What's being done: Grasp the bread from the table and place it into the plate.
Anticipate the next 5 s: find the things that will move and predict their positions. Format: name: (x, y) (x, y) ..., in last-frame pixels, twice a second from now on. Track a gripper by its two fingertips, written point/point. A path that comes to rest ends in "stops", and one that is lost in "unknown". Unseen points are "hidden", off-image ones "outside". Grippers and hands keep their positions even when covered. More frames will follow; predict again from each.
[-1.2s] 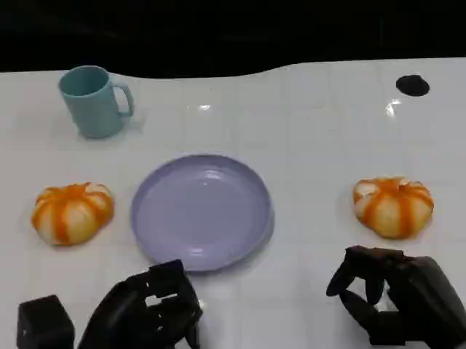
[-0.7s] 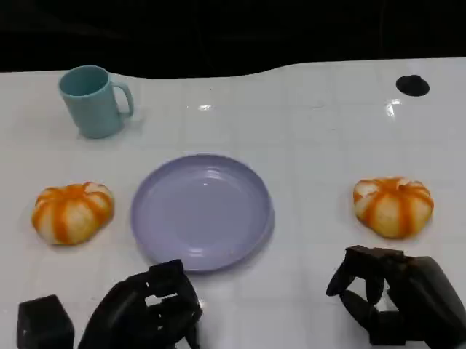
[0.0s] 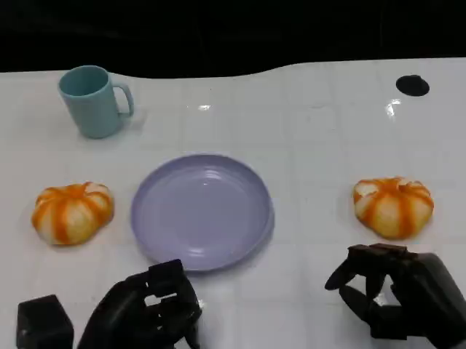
orange-striped bread roll: (393, 207) (393, 207) (393, 207) (393, 207) (393, 207) (392, 206) (367, 201) (337, 196) (306, 190) (254, 186) (213, 204)
right gripper: (340, 288)/(326, 287) (358, 258)/(340, 229) (383, 247)/(366, 184) (383, 247)/(363, 180) (384, 245)/(363, 175) (390, 237)/(368, 183) (366, 233)/(346, 185) (333, 229)/(316, 186) (300, 226)/(287, 186) (249, 221)/(236, 183) (222, 221)/(204, 170)

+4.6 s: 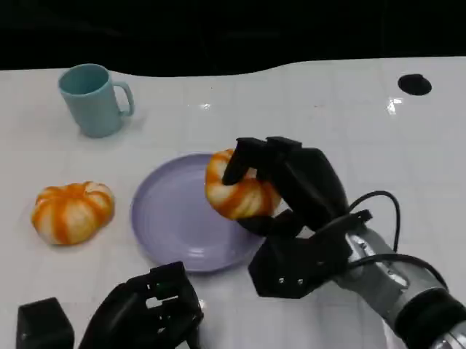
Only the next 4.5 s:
orange-striped bread roll: (242, 185) (206, 209) (184, 223) stops
right gripper: (237, 220)/(225, 182) (218, 221)/(199, 167) (214, 226)/(191, 158) (242, 237)/(220, 166) (288, 245)/(266, 196) (330, 252)/(310, 234) (354, 269)/(336, 268) (358, 277)/(343, 280) (355, 281)/(341, 285) (354, 284)/(340, 288)

